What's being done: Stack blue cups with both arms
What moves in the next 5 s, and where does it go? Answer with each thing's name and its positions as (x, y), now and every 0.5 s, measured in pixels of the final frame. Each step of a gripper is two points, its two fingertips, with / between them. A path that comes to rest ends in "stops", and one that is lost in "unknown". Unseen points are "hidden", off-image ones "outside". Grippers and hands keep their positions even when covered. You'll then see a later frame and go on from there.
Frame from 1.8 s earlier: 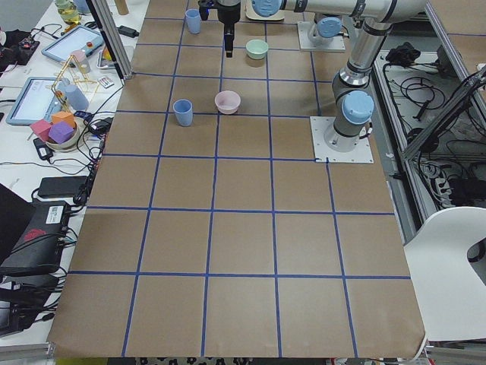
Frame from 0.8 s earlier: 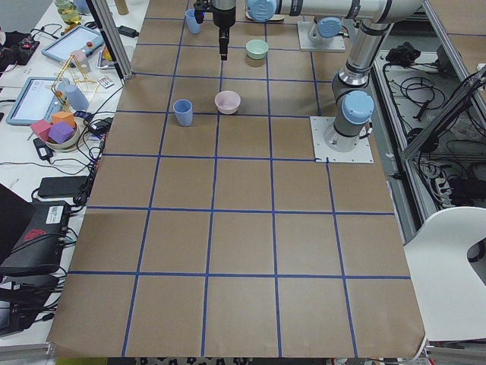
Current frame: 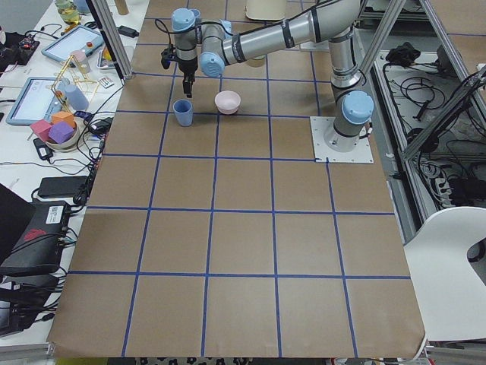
blue cup: (183, 113) (183, 113) (186, 104) (190, 93) (193, 82) (197, 70) stops
right gripper: (189, 97)/(188, 93) (183, 110)/(184, 106) (185, 101)/(186, 98) (189, 89)/(189, 87) (195, 75)/(195, 72) (200, 61)/(200, 58) (216, 47)/(215, 44) (224, 53)/(224, 49) (229, 59)/(229, 56) stops

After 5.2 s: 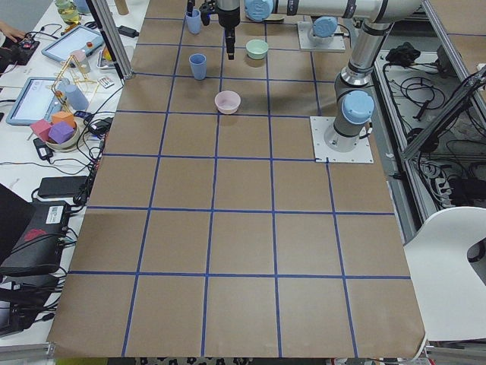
blue cup: (193, 21) (192, 21) (191, 21) (189, 23) (189, 29) (191, 38) (193, 47) (198, 56) stops
left gripper: (190, 16)/(190, 12) (191, 16)/(191, 13) (191, 16)/(191, 13) (190, 16)/(190, 14) (191, 22)/(191, 19) (193, 31)/(192, 28) (194, 37)/(193, 33) (194, 39)/(193, 35) (193, 25)/(192, 21) (192, 8)/(191, 5) outside

